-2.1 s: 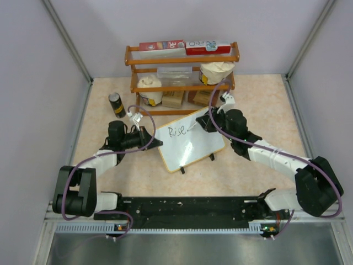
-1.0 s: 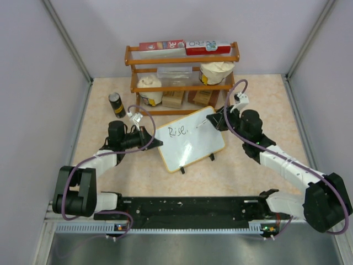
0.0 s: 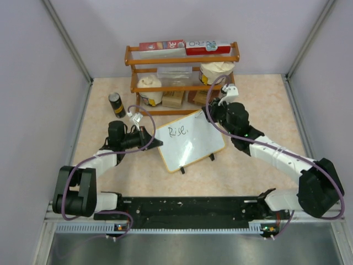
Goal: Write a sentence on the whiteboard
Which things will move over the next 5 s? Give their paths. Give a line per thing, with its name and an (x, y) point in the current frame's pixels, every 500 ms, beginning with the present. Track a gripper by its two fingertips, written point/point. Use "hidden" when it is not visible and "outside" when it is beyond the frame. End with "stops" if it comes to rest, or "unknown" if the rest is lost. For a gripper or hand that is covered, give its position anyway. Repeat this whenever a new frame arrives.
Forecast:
white marker with black cap: (205, 110) (203, 110) (203, 113) (203, 118) (203, 118) (202, 116) (203, 115) stops
robot's right gripper: (203, 107)/(204, 107) (201, 107)/(202, 107) (201, 111)/(202, 111) (202, 118)/(203, 118) (200, 113)/(201, 113) (199, 114)/(200, 114) (203, 112)/(204, 112) (208, 109)/(209, 109) (205, 112)/(206, 112) stops

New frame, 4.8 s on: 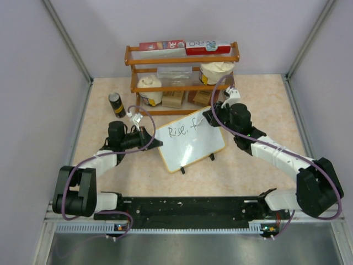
white marker with black cap: (205, 115) (207, 116) (208, 116) (208, 113) (208, 115) (212, 112) stops
robot's right gripper: (205, 113)/(206, 112) (206, 115)/(207, 115) (208, 113)/(209, 113) (207, 111)/(208, 111) (208, 112)/(209, 112) (211, 110)/(212, 110) (211, 111)/(212, 111) (212, 109)/(213, 109) (210, 109)/(211, 109) (211, 112)/(212, 112) (214, 112)/(215, 112)

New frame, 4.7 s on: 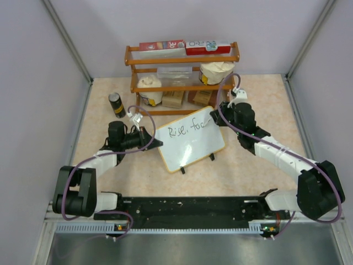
white marker with black cap: (212, 115) (213, 113) (214, 111) (215, 110) (217, 109) (215, 110) (215, 112) (219, 112) (221, 109) (207, 117) (188, 131)
robot's right gripper: (212, 112)/(213, 112) (215, 109)/(216, 109) (213, 109)/(214, 109) (216, 108)/(217, 108) (216, 106)/(217, 106) (214, 107)/(215, 107) (214, 110)/(215, 110) (218, 109)/(219, 110) (222, 106)/(223, 106) (202, 116)/(203, 116) (180, 133)/(181, 133)

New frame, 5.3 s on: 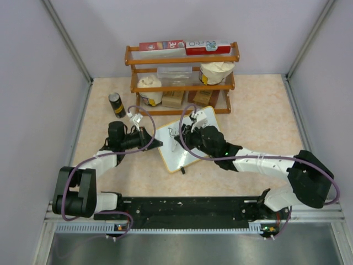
white marker with black cap: (179, 137) (179, 137) (181, 135) (183, 133) (180, 132) (181, 136) (183, 136) (185, 130) (184, 129) (185, 135) (186, 137)
robot's right gripper: (175, 136)/(176, 136) (175, 136)/(176, 135) (178, 134)/(179, 133) (179, 131)/(180, 131) (176, 131)/(177, 131) (177, 136)/(178, 136) (180, 137)/(181, 137) (183, 127)/(184, 127) (181, 128)/(182, 128) (182, 135)/(183, 135) (183, 136)/(184, 136)

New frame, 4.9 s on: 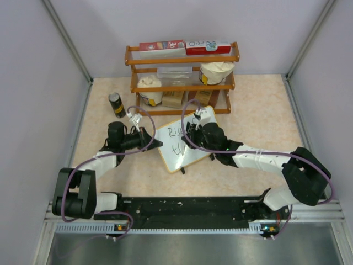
white marker with black cap: (186, 137) (186, 136) (185, 134) (185, 133) (186, 132) (188, 133) (190, 133) (190, 129) (195, 126) (198, 128) (198, 128)
robot's left gripper: (161, 144)/(161, 144) (161, 144)/(161, 144) (161, 144)/(161, 144) (161, 144)/(161, 144) (161, 144)/(161, 144) (161, 144)/(161, 144) (161, 144)/(161, 144) (161, 144)/(161, 144) (154, 144)/(162, 144) (143, 131)/(156, 137) (186, 134)/(192, 145)
robot's right gripper: (183, 136)/(184, 136) (182, 127)/(183, 127) (182, 129)/(183, 128) (182, 132)/(183, 132) (183, 131)/(184, 130) (186, 131)/(187, 131) (187, 133)/(188, 133) (187, 127)/(188, 127) (192, 124)/(193, 124) (195, 123)/(196, 123) (192, 129)/(192, 128)

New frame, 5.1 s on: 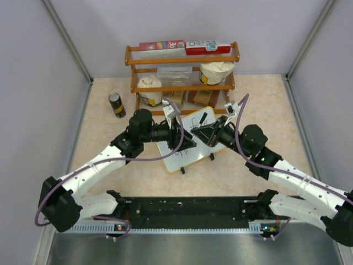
white marker with black cap: (198, 129) (197, 124) (199, 120) (202, 124) (203, 126) (204, 127) (206, 128) (203, 128) (201, 128) (197, 131) (195, 135)
robot's left gripper: (192, 137)/(196, 144) (195, 140)/(195, 140) (195, 136)/(195, 137) (196, 139)/(196, 139) (195, 143)/(195, 143) (181, 135)/(188, 146) (151, 141)/(161, 140) (159, 140)/(165, 139) (165, 137)/(165, 137) stops
robot's right gripper: (192, 129)/(193, 128) (190, 132)/(201, 125) (198, 133)/(201, 125) (197, 136)/(198, 129) (192, 133)/(193, 131) (200, 127)/(200, 126) (201, 128)/(202, 128) (198, 128)/(198, 128) (198, 127)/(198, 127) (193, 131)/(193, 131) (191, 134)/(192, 134)

